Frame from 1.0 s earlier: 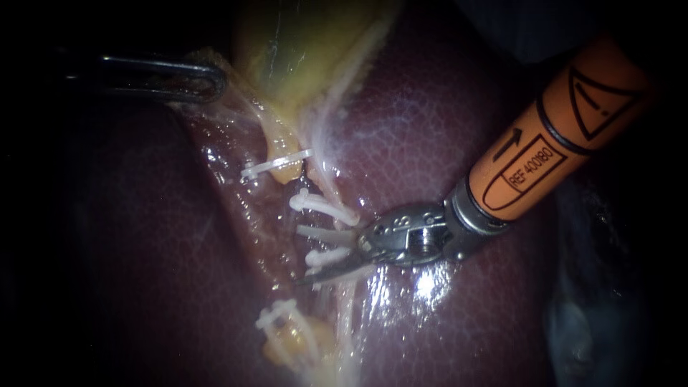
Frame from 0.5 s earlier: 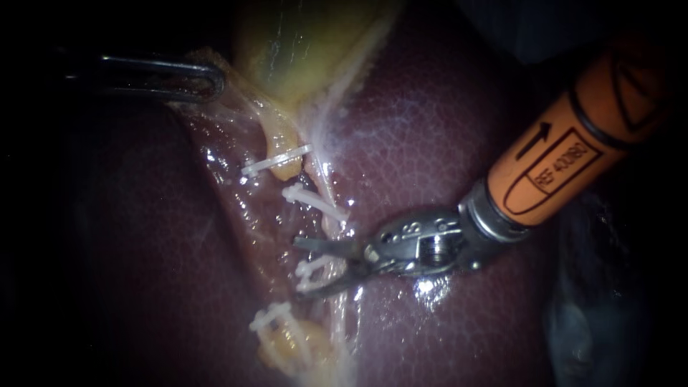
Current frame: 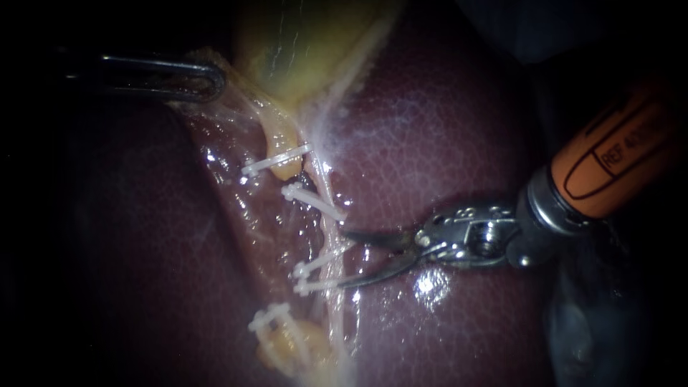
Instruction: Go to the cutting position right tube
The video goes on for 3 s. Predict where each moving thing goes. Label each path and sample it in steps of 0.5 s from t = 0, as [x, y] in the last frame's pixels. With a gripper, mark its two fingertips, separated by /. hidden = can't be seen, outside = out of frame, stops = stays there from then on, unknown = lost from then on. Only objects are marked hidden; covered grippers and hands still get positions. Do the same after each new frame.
pale tube with white clips: [331, 248] [329, 248] [318, 247] [313, 247] [316, 248] [319, 250] [321, 251]
right gripper: [341, 233]/[335, 285] [340, 225]/[332, 269] [299, 225]/[293, 261] [274, 225]/[271, 255] [270, 226]/[272, 252] [255, 223]/[275, 252] [246, 217]/[277, 252]

